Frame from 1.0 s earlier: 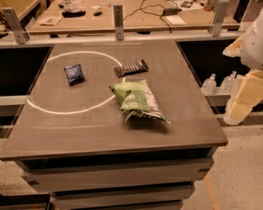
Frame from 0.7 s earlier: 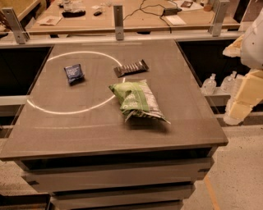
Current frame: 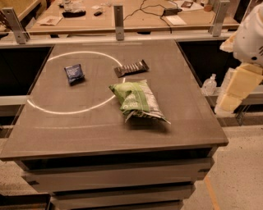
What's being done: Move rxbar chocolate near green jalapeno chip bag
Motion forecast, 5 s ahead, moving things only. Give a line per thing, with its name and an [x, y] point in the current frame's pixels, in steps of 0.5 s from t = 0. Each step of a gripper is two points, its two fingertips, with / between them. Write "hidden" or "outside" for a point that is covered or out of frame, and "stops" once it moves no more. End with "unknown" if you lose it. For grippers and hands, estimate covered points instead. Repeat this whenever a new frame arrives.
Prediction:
robot gripper with yellow fingers: [221, 48]/[221, 114] [207, 42]/[210, 102] [199, 35]/[203, 85] [189, 25]/[195, 74] [180, 14]/[188, 62] [176, 15]/[185, 63] [166, 18]/[175, 65] [159, 23]/[169, 68] [152, 29]/[164, 71] [141, 34]/[157, 73] [131, 40]/[151, 75]

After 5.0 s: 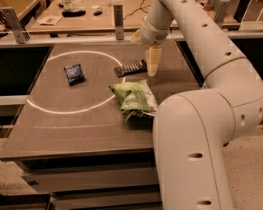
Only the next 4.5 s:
black chocolate rxbar: [131, 69] [131, 69] [131, 69] [131, 70] [131, 68] [131, 65] [135, 66] [141, 66] [148, 65] [153, 68]
robot gripper with yellow fingers: [131, 40]/[151, 75] [127, 45]/[146, 77] [126, 49]/[141, 77] [130, 60]/[138, 76] [131, 62]/[136, 72] [132, 61]/[136, 67] [137, 61]/[140, 66] [144, 61]/[146, 64] [151, 59]/[154, 62] [156, 61]/[159, 64]

